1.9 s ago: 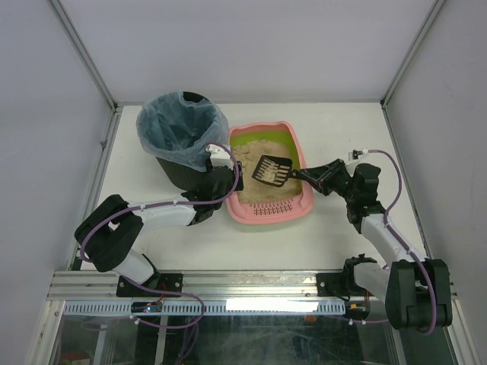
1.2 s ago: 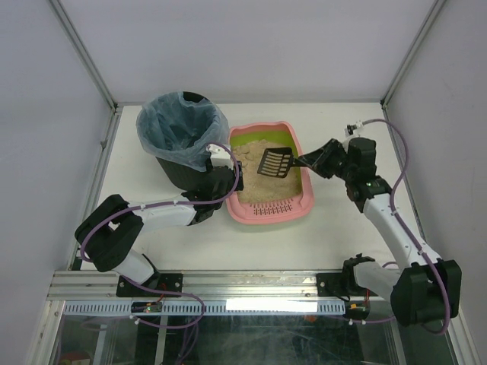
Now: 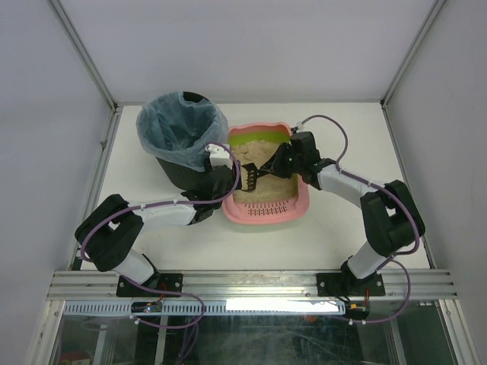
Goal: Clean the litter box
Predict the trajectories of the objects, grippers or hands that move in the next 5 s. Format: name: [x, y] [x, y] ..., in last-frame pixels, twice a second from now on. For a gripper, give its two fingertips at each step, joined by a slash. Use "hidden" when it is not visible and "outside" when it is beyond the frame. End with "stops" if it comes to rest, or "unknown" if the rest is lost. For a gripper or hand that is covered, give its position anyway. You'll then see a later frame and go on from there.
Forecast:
black slotted litter scoop: [256, 174] [260, 173] [263, 173] [276, 170] [283, 175] [286, 175] [286, 174] [287, 168] [283, 166] [270, 169] [263, 166]
robot's right gripper: [261, 169]/[262, 170] [261, 170]/[262, 171] [270, 167]/[272, 168] [292, 169]/[293, 171] [300, 173]/[301, 174] [305, 177]/[305, 178] [308, 174]/[308, 176] [309, 172]/[310, 173] [296, 156]/[298, 157] [273, 162]/[275, 163] [267, 163]/[268, 164]

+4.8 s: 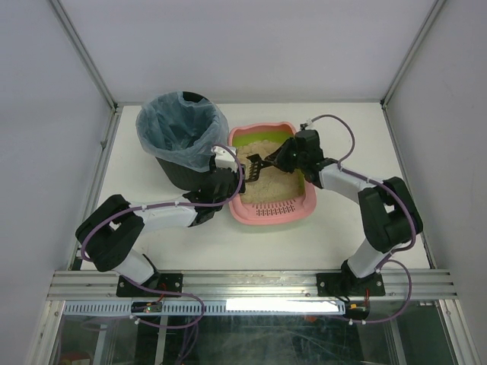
black slotted litter scoop: [262, 166] [266, 168] [283, 170] [294, 170] [293, 170] [292, 173] [292, 171] [288, 171] [289, 155] [265, 105] [207, 99]
round beige litter clump: [248, 160] [251, 161] [267, 165] [279, 164] [278, 166] [277, 171] [278, 169] [278, 167] [277, 150] [253, 102] [195, 113]
robot's right gripper: [266, 160]/[267, 161] [275, 165]/[276, 166] [298, 167]/[299, 168] [311, 170]/[312, 171] [312, 171]/[313, 172] [310, 174]/[310, 175] [309, 172]/[309, 173] [306, 171]/[306, 173] [313, 157]/[314, 159] [284, 99]/[285, 100] [220, 89]/[222, 89]

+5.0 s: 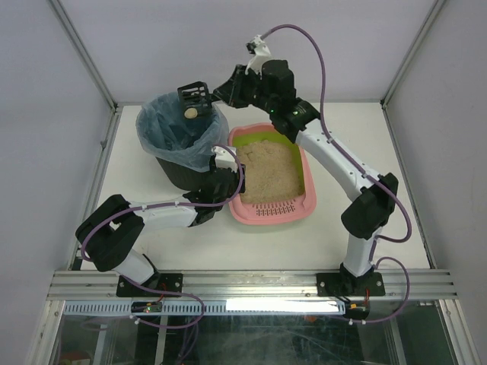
black slotted litter scoop: [202, 98] [198, 112] [202, 102] [248, 111] [287, 147] [282, 169] [258, 178] [258, 182] [262, 182] [268, 174] [286, 171]
robot's right gripper: [217, 91]/[219, 90] [206, 108]/[207, 106] [211, 103]/[213, 101] [275, 105]/[278, 105] [294, 144]/[296, 144] [287, 160]/[290, 160] [261, 171]/[263, 171] [263, 174]/[264, 175] [273, 174]/[274, 175] [281, 166]/[282, 167] [305, 172]/[306, 173]

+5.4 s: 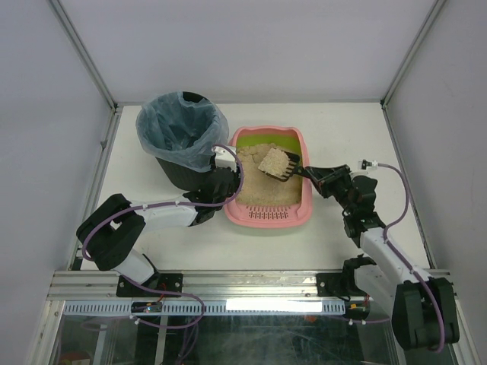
black slotted litter scoop: [288, 167] [295, 155] [285, 154] [284, 152] [285, 151] [284, 154] [281, 157] [269, 172] [259, 171] [263, 172] [273, 170]
robot's right gripper: [307, 167]/[307, 169] [314, 157]/[314, 158] [305, 153]/[305, 155] [302, 152]/[302, 154] [305, 151]/[305, 153] [305, 151]/[305, 153] [293, 149]/[295, 150] [276, 162]/[278, 162] [263, 162]/[265, 163] [273, 169]/[274, 170] [287, 163]/[288, 164]

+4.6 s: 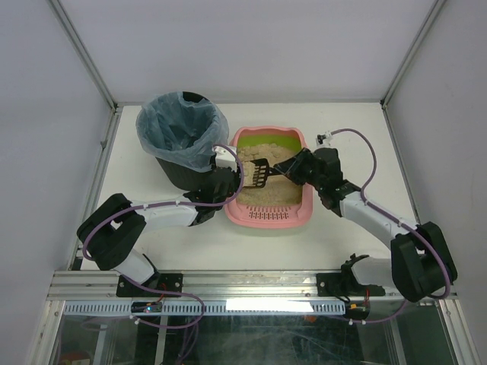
black slotted litter scoop: [265, 173] [277, 169] [289, 168] [288, 165] [288, 166] [288, 168] [286, 167] [288, 150] [267, 112] [216, 95] [199, 103]
small beige litter clump: [249, 168] [262, 164] [274, 161] [274, 162] [275, 163] [275, 164] [273, 161] [274, 144] [253, 108] [215, 90] hidden
robot's right gripper: [276, 165]/[277, 166] [293, 166]/[295, 168] [308, 168]/[308, 169] [308, 165]/[308, 167] [307, 163]/[307, 165] [305, 165]/[306, 167] [306, 165]/[306, 166] [310, 161]/[310, 163] [293, 103]/[294, 105] [228, 80]/[229, 81] [190, 99]/[192, 97]

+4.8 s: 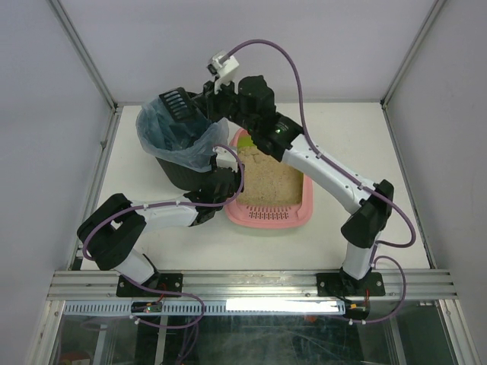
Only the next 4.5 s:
black slotted litter scoop: [187, 105] [222, 99] [275, 121] [277, 170] [267, 181] [266, 184] [269, 189] stops
robot's left gripper: [230, 171]/[243, 174] [229, 171]/[244, 174] [229, 171]/[245, 174] [229, 171]/[245, 174] [229, 171]/[245, 174] [229, 171]/[245, 174] [229, 171]/[245, 174] [228, 172]/[248, 176] [234, 165]/[256, 172] [214, 170]/[238, 179]
robot's right gripper: [195, 97]/[197, 95] [206, 104]/[208, 102] [295, 124]/[297, 124] [283, 169]/[285, 169] [276, 179]/[278, 180] [275, 177]/[281, 181] [282, 190]/[290, 193] [300, 195]/[312, 198] [308, 200]/[321, 201] [306, 203]/[325, 202]

